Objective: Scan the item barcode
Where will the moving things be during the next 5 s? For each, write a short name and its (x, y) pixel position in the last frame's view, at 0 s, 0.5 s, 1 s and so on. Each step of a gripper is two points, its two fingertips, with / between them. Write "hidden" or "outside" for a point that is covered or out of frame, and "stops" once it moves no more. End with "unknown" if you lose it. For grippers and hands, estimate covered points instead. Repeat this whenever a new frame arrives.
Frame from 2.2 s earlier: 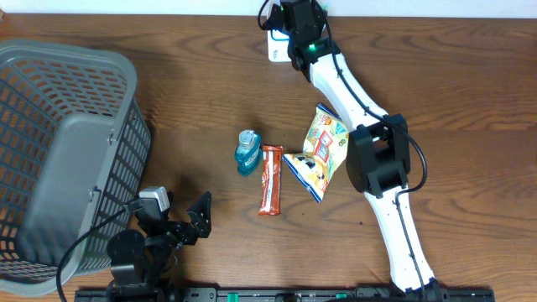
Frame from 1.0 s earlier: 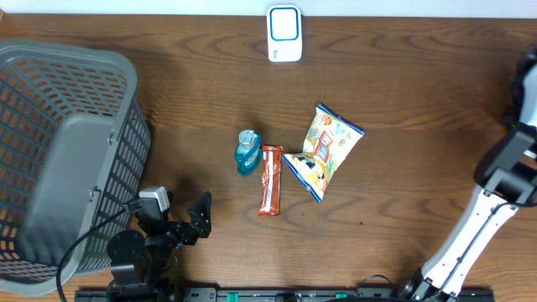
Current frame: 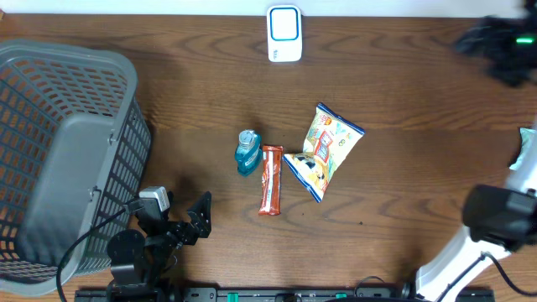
yellow snack bag: (324, 151) (324, 151) (324, 153) (326, 155) (329, 155) (332, 156) (332, 158) (328, 162) (324, 166) (320, 170) (317, 160)
robot's right gripper: (448, 47)/(474, 66) (327, 134)/(327, 134) (312, 157)/(312, 157) (349, 130)/(349, 130) (290, 144)/(290, 144) (327, 175)/(327, 175) (302, 149)/(341, 133) (309, 168)/(341, 150) (329, 169)/(330, 169) (321, 179)/(321, 179) (314, 167)/(314, 167)

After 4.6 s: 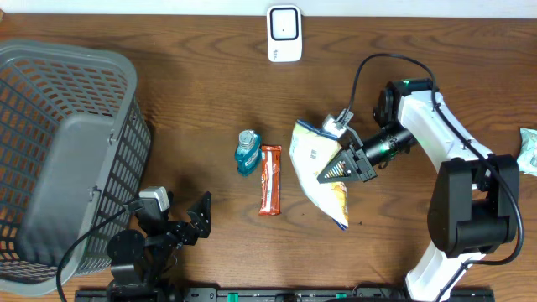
pale teal packet: (532, 152) (532, 152) (532, 152) (532, 152) (532, 152) (532, 152) (532, 152) (532, 152) (532, 152) (532, 156) (533, 163)
yellow snack bag: (320, 171) (316, 157) (332, 176) (336, 127) (337, 69) (337, 13) (326, 18) (378, 32) (510, 85) (522, 128) (519, 128)
robot's right gripper: (318, 177)/(318, 176) (315, 168)/(315, 167) (331, 193)/(331, 192) (334, 141)/(334, 140) (325, 90)/(325, 90) (326, 22)/(327, 22) (309, 23)/(309, 23) (371, 35)/(372, 35) (517, 73)/(518, 73) (529, 89)/outside (464, 51)/(495, 84)

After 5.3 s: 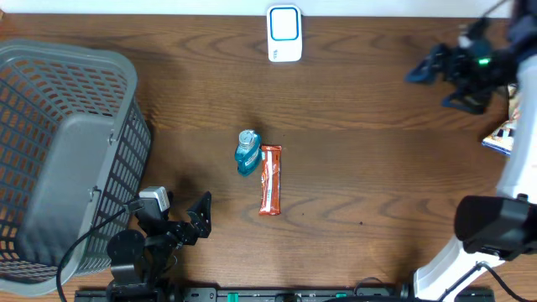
blue mouthwash bottle: (248, 153) (248, 153) (248, 153) (248, 153) (247, 153) (252, 156) (263, 158) (269, 159) stops
red snack bar: (270, 180) (270, 180) (270, 180) (270, 180) (270, 180) (271, 180) (280, 184) (286, 186) stops
robot's right gripper: (406, 79)/(440, 100) (303, 116)/(343, 122) (255, 119)/(292, 120) (225, 128)/(269, 135) (237, 137)/(266, 142) (246, 141)/(257, 141) (250, 155)/(256, 146) (246, 163)/(262, 133) (283, 138)/(323, 97) (307, 176)/(346, 142) (286, 177)/(321, 150)

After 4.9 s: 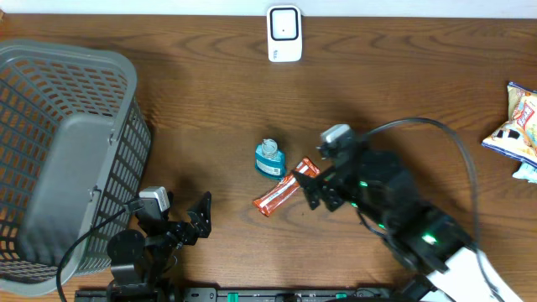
blue mouthwash bottle: (269, 159) (269, 159) (269, 159) (269, 158) (267, 157) (266, 157) (267, 157) (267, 157) (267, 156) (265, 154) (260, 151)
robot's right gripper: (293, 173)/(331, 145) (258, 165)/(287, 136) (252, 162)/(277, 134) (251, 158)/(270, 136) (249, 155)/(266, 135) (256, 164)/(282, 133) (283, 180)/(309, 145) (269, 173)/(292, 138) (253, 167)/(274, 132) (246, 169)/(267, 136) (247, 159)/(259, 141)

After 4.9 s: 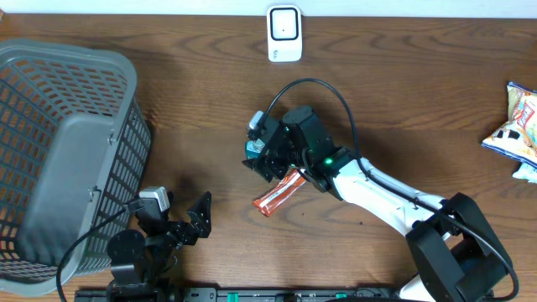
blue mouthwash bottle: (260, 150) (261, 155) (261, 154) (259, 152) (260, 151) (272, 155) (284, 165) (282, 154) (278, 136) hidden hidden
robot's right gripper: (244, 162)/(261, 136) (251, 155)/(258, 146) (250, 159)/(266, 136) (246, 158)/(266, 129) (250, 153)/(260, 137) (257, 156)/(261, 149) (286, 154)/(288, 148) (290, 166)/(289, 160) (282, 137)/(284, 128) (284, 97)/(294, 89) (295, 31)/(305, 25)

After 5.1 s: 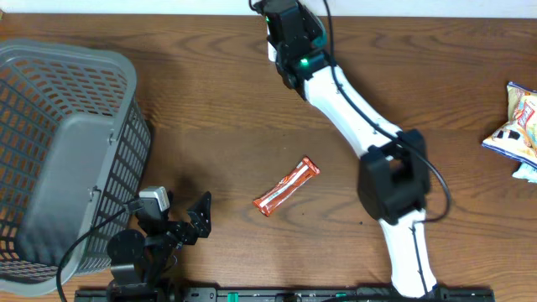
blue mouthwash bottle: (307, 29) (317, 25) (326, 22) hidden hidden (491, 117) stops
red snack bar: (286, 186) (286, 186) (286, 186) (286, 186) (286, 186) (286, 186) (286, 186) (286, 186) (286, 186) (289, 193) (293, 197)
robot's right gripper: (293, 16)/(302, 9) (290, 7)/(296, 0) (342, 27)/(348, 20) (465, 79)/(476, 77) (466, 84)/(509, 92) (452, 2)/(502, 30) (331, 72)/(378, 92) (268, 145)/(301, 151) (266, 176)/(293, 180) (277, 196)/(293, 200) (289, 206)/(289, 206)

